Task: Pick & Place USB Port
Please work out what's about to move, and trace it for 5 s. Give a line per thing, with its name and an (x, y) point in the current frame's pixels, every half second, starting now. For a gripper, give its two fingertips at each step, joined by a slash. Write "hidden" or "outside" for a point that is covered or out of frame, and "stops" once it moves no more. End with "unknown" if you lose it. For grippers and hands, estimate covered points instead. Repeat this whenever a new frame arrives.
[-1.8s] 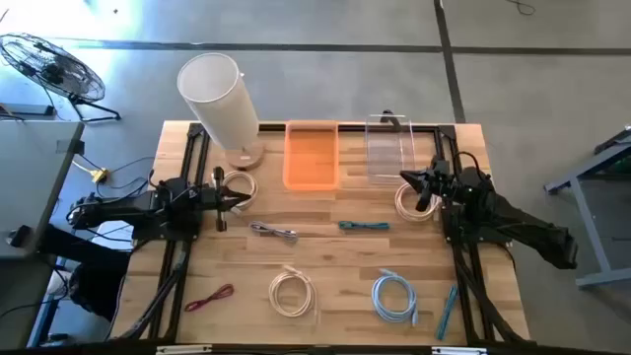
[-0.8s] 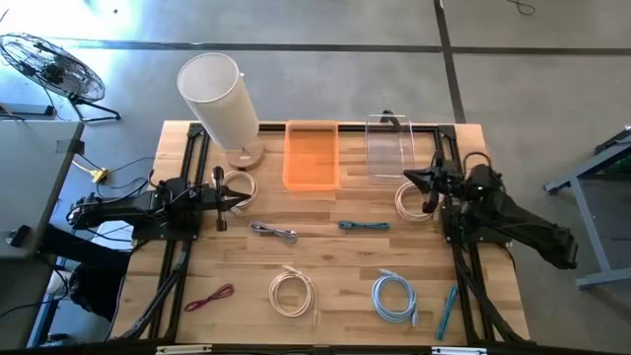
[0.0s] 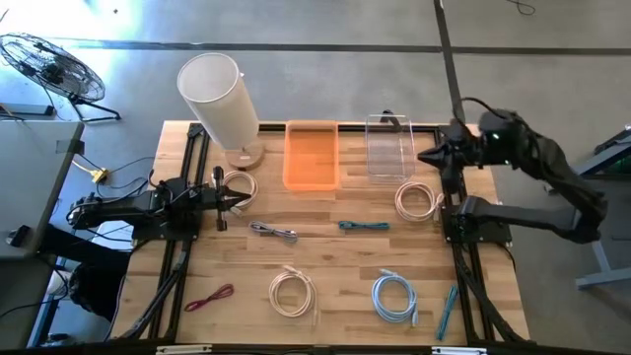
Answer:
dark teal bundled cable: (364, 226) (364, 226) (364, 226) (364, 226) (364, 226) (364, 226) (363, 226) hidden hidden hidden (389, 148)
robot's left gripper: (251, 197)/(251, 197) (251, 198)/(251, 198) (251, 199)/(251, 199) (251, 200)/(251, 200) (251, 201)/(251, 201) (251, 202)/(251, 202) (251, 202)/(251, 202) (235, 182)/(235, 182) (238, 187)/(238, 187) (240, 194)/(240, 194) (246, 203)/(246, 203)
robot's right gripper: (414, 158)/(414, 156) (390, 193)/(389, 180) (374, 208)/(372, 195) (375, 222)/(373, 212) (366, 229)/(364, 219) (366, 231)/(364, 221) (370, 227)/(370, 225) (352, 207)/(351, 206) (354, 162)/(354, 161) (386, 125)/(386, 124) (393, 151)/(394, 151)

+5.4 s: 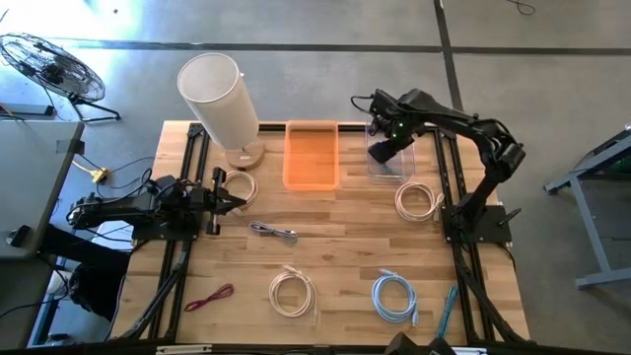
white coiled cable: (417, 201) (417, 201) (417, 201) (417, 201) (417, 201) (417, 202) (410, 204) (393, 205) (366, 194) (348, 189) (326, 213)
robot's left gripper: (246, 203)/(246, 203) (247, 203)/(247, 203) (249, 199)/(249, 199) (249, 198)/(249, 198) (249, 198)/(249, 198) (249, 198)/(249, 198) (249, 198)/(249, 198) (245, 198)/(245, 198) (239, 189)/(238, 196) (239, 180)/(236, 194) (291, 200)/(283, 215)
robot's right gripper: (388, 158)/(395, 152) (391, 157)/(400, 148) (407, 177)/(412, 165) (414, 214)/(419, 202) (406, 215)/(412, 203) (403, 218)/(410, 207) (404, 216)/(404, 215) (383, 227)/(383, 226) (366, 215)/(366, 214) (356, 215)/(355, 215) (351, 239)/(351, 238)

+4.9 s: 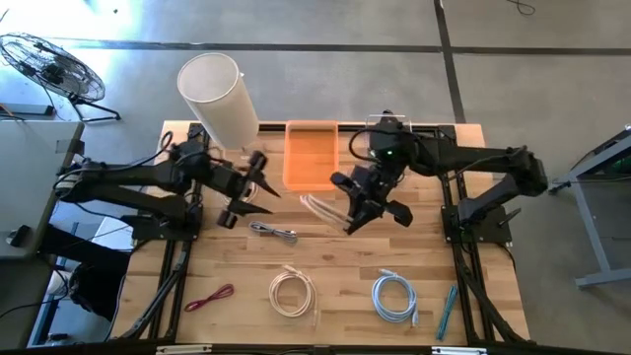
white coiled cable: (326, 212) (327, 218) (327, 224) (322, 223) (314, 217) (303, 204) (292, 172) (298, 168) (301, 159) (309, 161) (315, 159)
robot's left gripper: (282, 198)/(274, 213) (304, 196)/(296, 210) (314, 204)/(305, 217) (314, 205)/(305, 219) (314, 211)/(311, 215) (304, 205)/(303, 205) (291, 170)/(290, 170) (301, 167)/(301, 168) (305, 158)/(305, 159) (311, 159)/(311, 160) (319, 158)/(319, 159)
robot's right gripper: (348, 234)/(347, 234) (363, 257)/(363, 256) (354, 249)/(354, 248) (350, 239)/(349, 239) (335, 232)/(332, 230) (371, 233)/(365, 229) (385, 212)/(382, 205) (379, 213)/(377, 206) stops

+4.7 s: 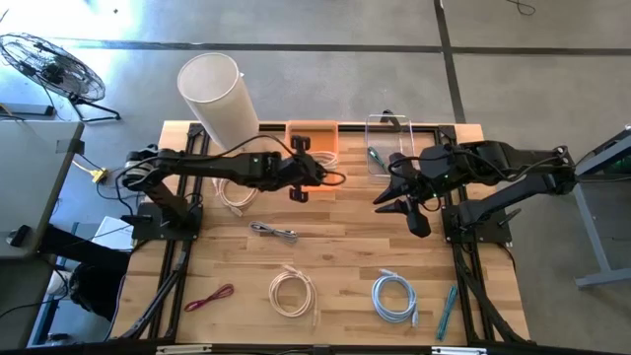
robot's left gripper: (317, 162)/(317, 163) (317, 155)/(317, 155) (315, 150)/(315, 151) (315, 149)/(314, 154) (316, 148)/(315, 156) (295, 171)/(291, 177) (258, 195)/(256, 203) (227, 204)/(228, 212) (228, 210)/(225, 216) (230, 200)/(228, 206) (231, 203)/(228, 210)
robot's right gripper: (375, 212)/(374, 205) (376, 213)/(374, 206) (378, 217)/(377, 211) (380, 220)/(378, 213) (381, 220)/(379, 214) stops

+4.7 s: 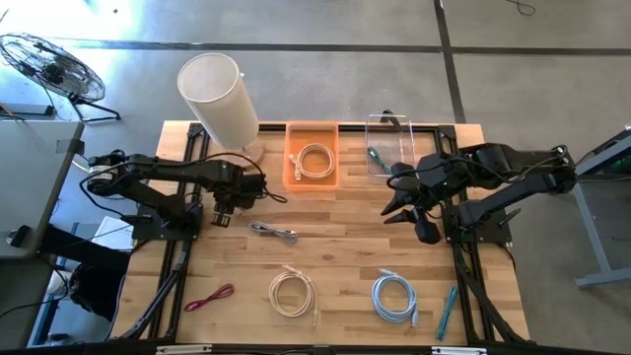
white coiled cable: (237, 190) (236, 190) (235, 190) (234, 190) (235, 204) (237, 202) stops
robot's left gripper: (231, 200)/(229, 207) (231, 204)/(229, 210) (231, 203)/(229, 209) (233, 211)/(233, 211) (251, 222)/(251, 222) (252, 211)/(252, 211) (256, 211)/(256, 211) (248, 209)/(248, 217) (255, 208)/(251, 220) (245, 211)/(240, 222) (237, 220)/(235, 225)
robot's right gripper: (384, 223)/(382, 216) (384, 223)/(382, 216) (384, 223)/(381, 216) (383, 223)/(381, 216) (383, 222)/(381, 216) (383, 222)/(380, 216) (383, 222)/(380, 215) (383, 222)/(381, 216) (384, 224)/(381, 218) (387, 233)/(385, 226) (389, 236)/(386, 229)

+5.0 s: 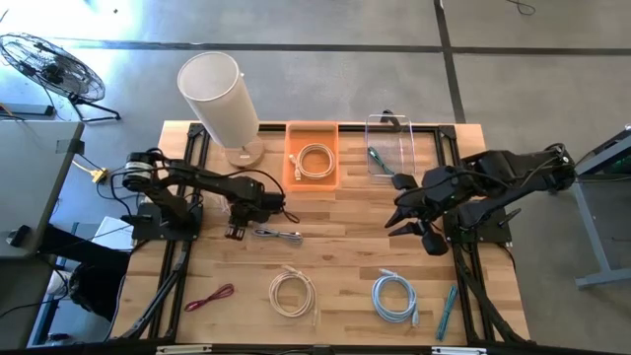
white coiled cable: (241, 199) (260, 184) (279, 169) (299, 154) (303, 156) (307, 158) stops
robot's left gripper: (237, 220)/(235, 225) (256, 222)/(255, 225) (294, 187)/(293, 190) (301, 165)/(301, 168) (311, 164)/(307, 179) (320, 165)/(312, 182) (289, 152)/(283, 173) (286, 138)/(282, 159) (288, 154)/(281, 173) (285, 178)/(275, 195) (283, 181)/(272, 198)
robot's right gripper: (389, 236)/(386, 229) (388, 234)/(385, 228) (387, 233)/(385, 226) (386, 231)/(383, 224) (386, 231)/(383, 224) (393, 226)/(392, 220) (418, 232)/(420, 228) (434, 289)/(440, 286) (434, 315)/(445, 311) (434, 322)/(451, 318) (438, 328)/(455, 323)

